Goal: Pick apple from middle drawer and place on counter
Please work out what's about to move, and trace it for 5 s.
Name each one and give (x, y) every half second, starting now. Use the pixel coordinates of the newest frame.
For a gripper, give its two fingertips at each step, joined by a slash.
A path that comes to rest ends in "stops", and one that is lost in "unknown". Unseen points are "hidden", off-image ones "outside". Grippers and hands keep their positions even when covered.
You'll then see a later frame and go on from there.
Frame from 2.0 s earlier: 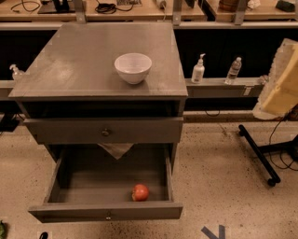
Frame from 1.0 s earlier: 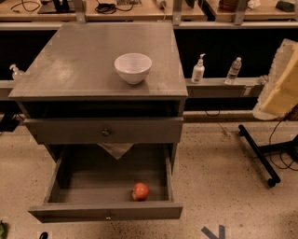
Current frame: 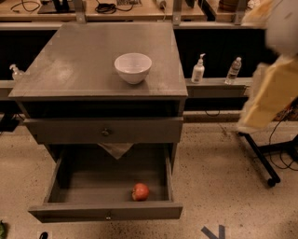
robot gripper: (243, 22)/(245, 130) (214, 85)/(221, 163) (207, 111)/(215, 180) (188, 126)/(212, 193) (174, 141)/(212, 207) (164, 153)/(214, 213) (152, 175)/(217, 216) (150, 179)/(220, 215) (144, 177)/(213, 210) (135, 169)/(200, 199) (132, 164)/(194, 194)

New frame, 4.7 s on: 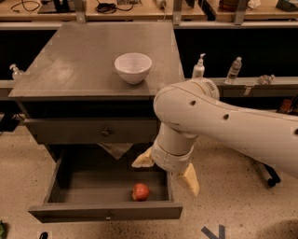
robot gripper: (132, 166)/(196, 196) (131, 163)/(193, 193) (130, 160)/(191, 191) (128, 158)/(187, 189) (125, 166)/(181, 192) (122, 172)/(175, 195) (122, 168)/(172, 193) (123, 162)/(168, 185) (120, 162)/(164, 181) (117, 164)/(160, 179) (117, 170)/(159, 182)

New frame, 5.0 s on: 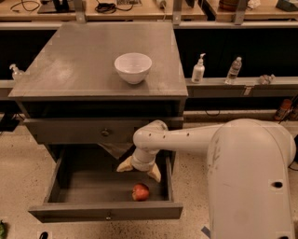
red apple: (141, 192) (141, 192) (141, 192) (141, 192) (139, 193) (136, 193) (135, 187) (136, 176) (140, 158) (143, 144) (145, 135)
robot gripper: (117, 170)/(159, 182) (115, 174)/(158, 184) (116, 180)/(158, 188) (116, 186)/(157, 192) (119, 190)/(153, 193) (124, 191)/(148, 193) (125, 186)/(146, 188) (125, 174)/(147, 179) (128, 156)/(152, 163) (130, 142)/(155, 149) (130, 134)/(157, 141)

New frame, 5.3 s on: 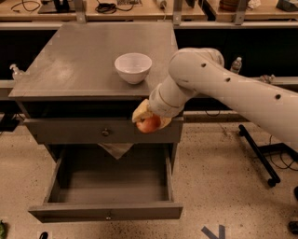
red apple: (148, 121) (150, 108) (150, 95) (148, 94) (133, 84) (111, 70) (97, 63) (88, 63) (85, 59) (86, 52) (84, 52)
robot gripper: (133, 120)/(161, 127) (135, 107)/(163, 115) (134, 95)/(163, 103) (132, 94)/(161, 102) (116, 83)/(145, 92) (94, 68)/(124, 76) (79, 62)/(109, 69) (71, 61)/(100, 69) (69, 57)/(97, 63) (70, 51)/(97, 55) (68, 52)/(95, 54)

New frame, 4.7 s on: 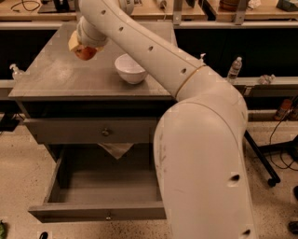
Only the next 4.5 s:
red apple: (86, 49) (83, 53) (81, 57) (79, 60) (79, 61) (80, 59) (79, 56) stops
robot gripper: (70, 49)/(96, 52) (67, 53)/(94, 55) (65, 57)/(91, 59) (63, 60)/(89, 62) (64, 62)/(89, 63) (61, 62)/(93, 63) (50, 61)/(104, 61) (52, 57)/(106, 57) (58, 45)/(109, 49) (61, 37)/(112, 44)

